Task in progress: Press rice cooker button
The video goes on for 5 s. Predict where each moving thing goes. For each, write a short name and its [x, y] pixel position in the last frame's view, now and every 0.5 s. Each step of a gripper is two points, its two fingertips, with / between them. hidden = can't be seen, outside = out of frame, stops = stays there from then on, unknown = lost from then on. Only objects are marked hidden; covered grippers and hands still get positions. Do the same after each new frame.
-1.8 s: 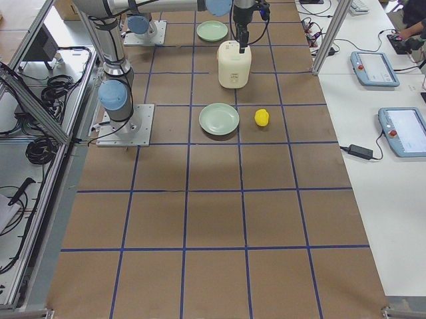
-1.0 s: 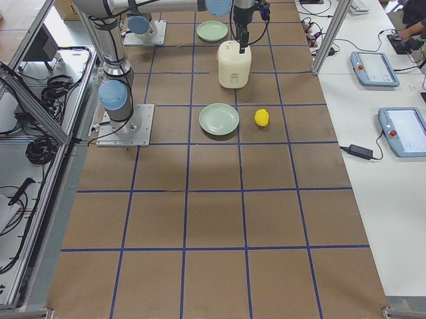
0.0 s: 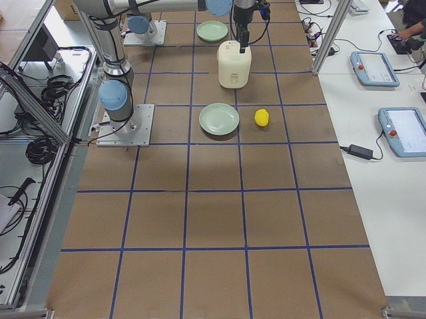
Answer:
robot's right gripper: [239, 40]/[242, 53] [239, 40]/[242, 53] [239, 40]/[242, 52] [239, 40]/[242, 52] [239, 38]/[242, 51] [238, 34]/[240, 47] [238, 35]/[240, 47] [236, 36]/[237, 46] [234, 44]/[234, 48] [238, 50]/[238, 52] [240, 54]/[240, 55]

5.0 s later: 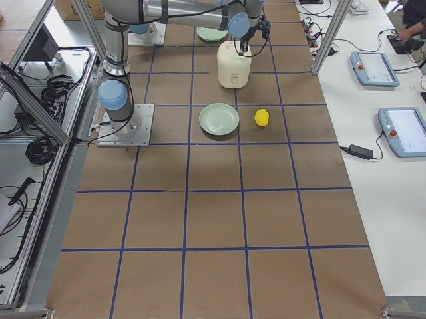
robot's right gripper: [240, 54]/[240, 55] [240, 56]/[240, 56] [239, 57]/[239, 58] [238, 57]/[238, 58] [238, 58]/[238, 58] [238, 58]/[238, 59] [237, 59]/[237, 59] [238, 57]/[238, 58] [238, 46]/[238, 52] [237, 26]/[238, 40] [239, 26]/[240, 38]

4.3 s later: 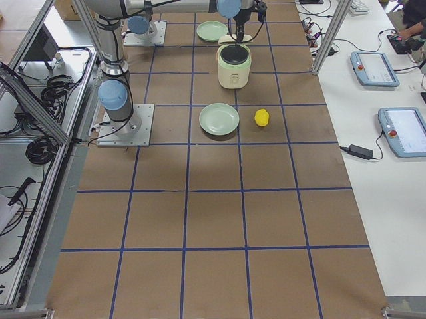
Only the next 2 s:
cream rice cooker: [234, 62] [234, 58] [234, 55] stops

